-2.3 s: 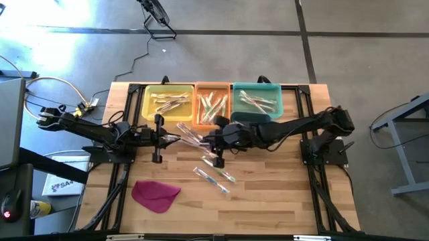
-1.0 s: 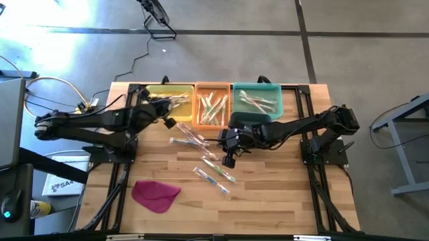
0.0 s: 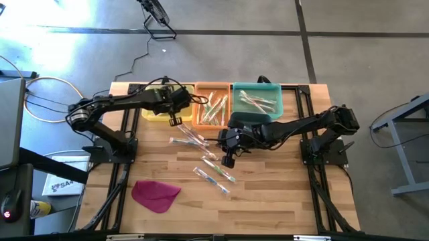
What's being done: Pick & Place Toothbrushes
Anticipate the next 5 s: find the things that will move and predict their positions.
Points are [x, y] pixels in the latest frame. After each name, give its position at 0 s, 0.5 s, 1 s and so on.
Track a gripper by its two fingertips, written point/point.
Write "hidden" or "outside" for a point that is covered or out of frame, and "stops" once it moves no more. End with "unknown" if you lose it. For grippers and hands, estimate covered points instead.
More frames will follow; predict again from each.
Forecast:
robot's left gripper: [176, 105]/[176, 105] [176, 104]/[177, 107] [177, 102]/[178, 107] [180, 104]/[181, 108] [186, 106]/[186, 106] [184, 121]/[184, 121] [180, 130]/[180, 130] [180, 131]/[180, 131] [180, 131]/[180, 135] [178, 136]/[179, 140] [178, 138]/[179, 143]

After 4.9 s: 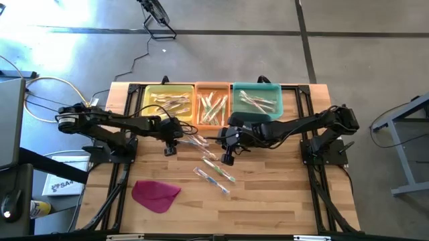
wrapped blue toothbrush: [189, 142] [190, 144] [191, 146] [193, 147] [194, 145] [196, 144] [204, 136] [213, 126] [222, 116] [219, 110] [223, 118]
robot's left gripper: [178, 138]/[179, 143] [180, 142]/[180, 146] [180, 147]/[180, 148] [182, 148]/[182, 148] [183, 147]/[183, 147] [185, 146]/[185, 147] [195, 142]/[195, 142] [203, 134]/[203, 134] [210, 117]/[210, 117] [208, 115]/[208, 115] [212, 120]/[212, 120]
robot's right gripper: [217, 142]/[217, 142] [217, 142]/[217, 142] [217, 142]/[217, 142] [217, 142]/[217, 142] [217, 142]/[217, 142] [217, 142]/[217, 142] [219, 143]/[220, 143] [224, 164]/[224, 164] [237, 150]/[237, 150] [246, 144]/[246, 144] [247, 128]/[247, 128]

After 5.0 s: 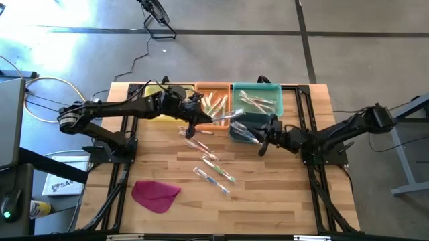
wrapped blue toothbrush: [223, 118] [228, 121] [233, 123] [237, 125] [237, 125] [237, 126] [237, 127] [237, 127] [249, 127] [257, 129] [252, 127]
robot's left gripper: [212, 120]/[212, 120] [214, 121]/[214, 121] [223, 129]/[223, 129] [225, 129]/[225, 129] [224, 130]/[224, 130] [224, 130]/[224, 130] [224, 129]/[224, 131] [223, 125]/[223, 132] stops
robot's right gripper: [247, 128]/[247, 128] [244, 130]/[245, 125] [244, 131]/[245, 124] [242, 131]/[243, 124] [236, 127]/[238, 121] [236, 125]/[236, 125] [236, 125]/[236, 125] [237, 125]/[237, 124] [250, 125]/[250, 124] [257, 128]/[257, 128] [251, 125]/[251, 124]

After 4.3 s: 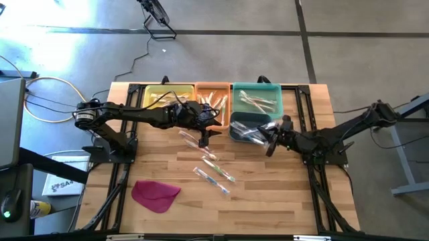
wrapped blue toothbrush: [259, 129] [254, 128] [249, 126] [247, 127] [248, 128] [249, 129] [249, 129] [249, 130] stops
robot's left gripper: [222, 126]/[222, 133] [222, 126]/[222, 133] [222, 126]/[221, 133] [221, 125]/[221, 133] [220, 126]/[220, 133] [219, 124]/[219, 131] [217, 124]/[217, 131] [210, 130]/[210, 137] [210, 140]/[209, 147] [207, 141]/[207, 141] [196, 137]/[196, 137]
robot's right gripper: [258, 127]/[258, 127] [255, 125]/[255, 125] [246, 122]/[246, 122] [243, 124]/[246, 122] [247, 121]/[251, 118] [250, 121]/[253, 117] [250, 123]/[252, 119] [246, 138]/[247, 134] [246, 141]/[247, 136] [237, 148]/[238, 142] [226, 152]/[228, 147]

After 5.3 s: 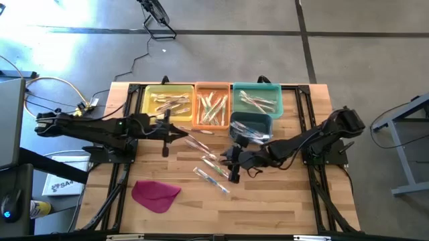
wrapped green toothbrush: [219, 169] [219, 169] [219, 169] [219, 168] [220, 167] [220, 167] [221, 167] [216, 150] [208, 133] [201, 129] [197, 133]
robot's left gripper: [189, 134]/[189, 134] [181, 130]/[181, 130] [181, 130]/[181, 130] [181, 130]/[181, 130] [181, 130]/[181, 130] [181, 130]/[181, 130] [181, 130]/[181, 130] [181, 130]/[181, 130] [181, 130]/[181, 131] [181, 130]/[181, 131] [185, 131]/[185, 133]
robot's right gripper: [220, 161]/[221, 155] [222, 172]/[223, 166] [221, 174]/[222, 169] [222, 173]/[223, 168] [224, 170]/[226, 165] [226, 170]/[226, 169] [225, 171]/[225, 171] [222, 152]/[222, 152] [215, 133]/[215, 133] [208, 131]/[208, 131] [206, 137]/[206, 137]

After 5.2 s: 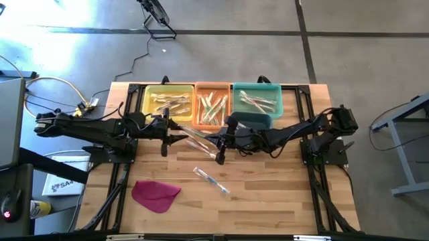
wrapped green toothbrush: [197, 133] [197, 135] [197, 135] [197, 136] [197, 136] [198, 137] [198, 121] [204, 111] [209, 109] stops
robot's left gripper: [189, 129]/[189, 136] [192, 127]/[191, 136] [194, 130]/[194, 135] [194, 132]/[194, 133] [194, 134]/[193, 135] [194, 135]/[193, 136] [193, 117]/[193, 118] [201, 106]/[201, 107] [209, 102]/[209, 102] stops
robot's right gripper: [206, 137]/[206, 137] [205, 139]/[205, 139] [205, 139]/[205, 139] [205, 139]/[206, 138] [205, 141]/[205, 139] [215, 138]/[217, 130] [223, 147]/[224, 140] [220, 150]/[222, 145] [220, 156]/[222, 151] stops

